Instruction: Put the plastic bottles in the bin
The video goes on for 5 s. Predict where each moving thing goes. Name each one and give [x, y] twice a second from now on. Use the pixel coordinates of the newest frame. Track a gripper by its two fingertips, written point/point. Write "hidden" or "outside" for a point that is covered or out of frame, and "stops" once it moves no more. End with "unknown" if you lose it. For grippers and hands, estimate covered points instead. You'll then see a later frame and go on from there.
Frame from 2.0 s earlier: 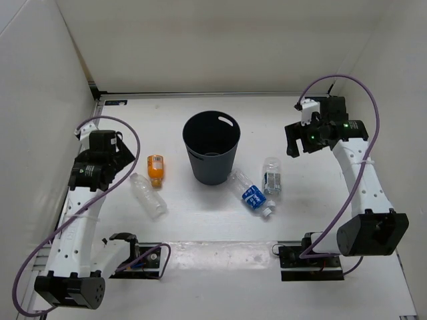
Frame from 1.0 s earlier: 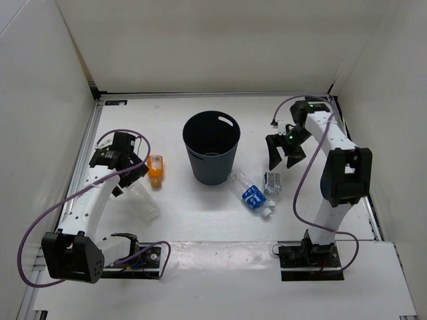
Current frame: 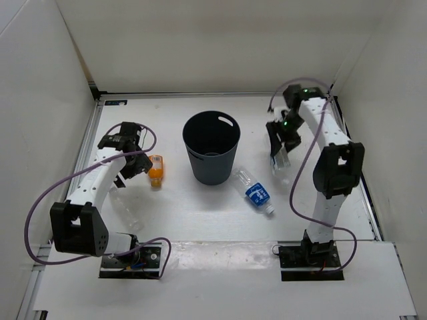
small orange bottle: [155, 171] [155, 171] [155, 171] [145, 164] [123, 148] [113, 152] hidden hidden hidden hidden [109, 173]
clear unlabeled bottle: [125, 209] [116, 212] [113, 213] [119, 212] stops
blue-label bottle: [254, 190] [258, 187] [253, 191] [255, 190] [259, 188] [255, 190] [259, 188] [257, 190] [256, 191] [257, 191] [269, 163]
bottle with green-and-white label: [280, 159] [282, 81] [237, 90] [164, 168] [171, 182] [169, 185] stops
robot's left gripper: [125, 185]/[145, 172] [117, 174]/[136, 159] [107, 185]/[125, 167] [109, 193]/[126, 175] [111, 191]/[128, 173] [112, 190]/[128, 172] [109, 195]/[127, 177] [107, 193]/[126, 176] [105, 190]/[125, 175] [107, 191]/[127, 176] [108, 188]/[126, 172]
robot's right gripper: [274, 156]/[284, 154] [281, 82]/[291, 79] [239, 96]/[239, 89] [230, 122]/[232, 112] [242, 103]/[248, 91] [269, 131]/[281, 127] [257, 176]/[269, 176] [248, 181]/[263, 181] [248, 187]/[260, 187] [250, 188]/[260, 188] [266, 156]/[276, 157]

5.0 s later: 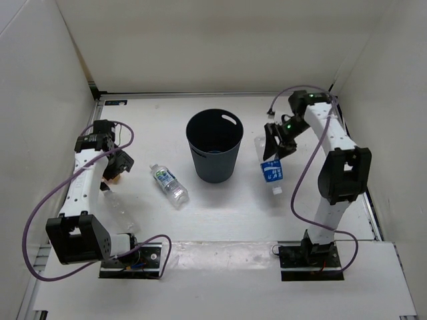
small orange bottle: [109, 173] [107, 179] [103, 182] [102, 181] [103, 178] [105, 169] [113, 121] [166, 104] [204, 126] [206, 145] [205, 145]
blue-label bottle: [270, 165] [258, 88] [217, 111] [212, 139] [219, 140] [218, 140] [221, 140] [221, 140] [222, 143] stops
robot's left gripper: [108, 188]/[126, 171] [107, 189]/[125, 171] [110, 190]/[127, 172] [99, 192]/[108, 171] [94, 187]/[100, 167] [96, 181]/[101, 166] [96, 154]/[100, 140] [163, 75]/[178, 67] [194, 94]/[219, 94] [111, 130]/[132, 113] [120, 212]/[133, 190]
robot's right gripper: [265, 159]/[274, 160] [257, 86]/[267, 84] [212, 110]/[220, 101] [226, 95]/[236, 85] [231, 88]/[241, 78] [241, 80]/[253, 76] [242, 82]/[254, 78] [266, 81]/[277, 81] [274, 83]/[285, 84] [269, 85]/[279, 85] [260, 89]/[270, 89]

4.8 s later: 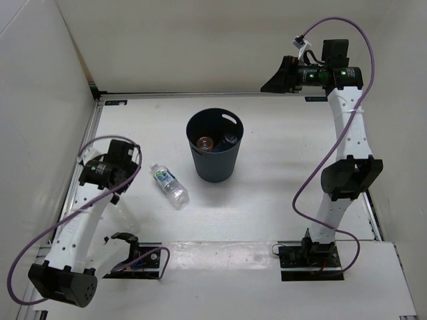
clear unlabeled bottle: [122, 212] [121, 212] [121, 206] [140, 129] [188, 59] [195, 80] [205, 95] [217, 99] [223, 100] stops
robot's left gripper: [117, 194]/[132, 173] [120, 222]/[129, 200] [121, 219]/[128, 207] [119, 143]/[127, 134] [195, 85]/[209, 85] [206, 98]/[230, 106] [134, 124]/[157, 114] [144, 148]/[165, 137] [144, 142]/[165, 132] [143, 131]/[164, 123] [129, 124]/[150, 116]
robot's right gripper: [261, 89]/[271, 89] [260, 88]/[269, 89] [267, 84]/[277, 85] [271, 82]/[281, 85] [269, 83]/[279, 86] [273, 84]/[283, 88] [271, 84]/[281, 88] [273, 85]/[282, 89] [276, 84]/[285, 89] [259, 101]/[267, 111] [216, 103]/[227, 111]

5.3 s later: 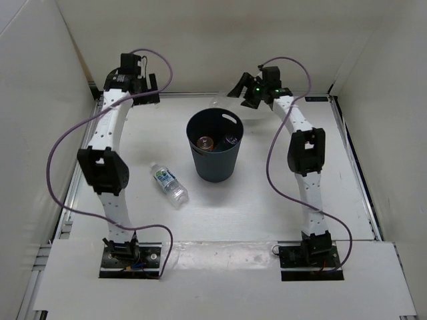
clear unlabeled bottle: [222, 100] [222, 100] [222, 100] [223, 100] [225, 100] [221, 101] [198, 101] [183, 89] [196, 78] [227, 106] [225, 113]
robot's left gripper: [133, 105]/[155, 103] [168, 86]/[184, 84] [204, 99]/[217, 97] [211, 109]/[224, 106] [216, 112]/[222, 111] [209, 117]/[215, 115] [188, 114]/[195, 113] [162, 108]/[171, 108] [185, 92]/[196, 94] [212, 123]/[221, 126] [211, 140]/[218, 143]
robot's right gripper: [230, 96]/[242, 104] [288, 80]/[303, 88] [262, 99]/[283, 95] [270, 92]/[292, 87] [273, 92]/[295, 87] [280, 95]/[303, 92] [279, 97]/[297, 100] [280, 91]/[294, 96] [275, 97]/[287, 101] [280, 100]/[292, 106] [280, 101]/[292, 107]

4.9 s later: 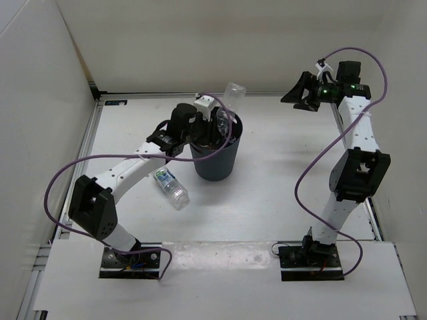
dark gray bin: [214, 143] [207, 145] [206, 145] [206, 145] [206, 145] [206, 145] [206, 145] [211, 145] stops
clear unlabeled bottle: [228, 110] [216, 124] [212, 127] [211, 127] [211, 127] [211, 127] [211, 127] [218, 131] [222, 128] stops
blue-label bottle: [225, 143] [218, 143] [217, 143] [217, 143] [217, 143] [217, 143] [217, 143] [224, 145] stops
bottle with green-and-white label: [170, 186] [170, 186] [170, 186] [171, 186] [172, 182] [166, 154] [187, 107] [200, 124] [202, 129] stops
robot's left gripper: [213, 133]/[221, 136] [198, 128]/[219, 137] [164, 104]/[190, 102] [153, 170]/[168, 153] [162, 186]/[175, 170] [148, 153]/[159, 139] [162, 80]/[181, 76] [189, 102]/[212, 104] [184, 98]/[210, 102] [111, 107]/[135, 97] [119, 146]/[140, 136]
robot's right gripper: [282, 100]/[293, 106] [277, 103]/[289, 108] [273, 103]/[284, 108] [277, 102]/[289, 107] [278, 104]/[289, 109] [283, 105]/[294, 112] [281, 106]/[292, 113] [286, 106]/[297, 113] [285, 105]/[295, 112] [290, 110]/[308, 113] [298, 104]/[316, 106]

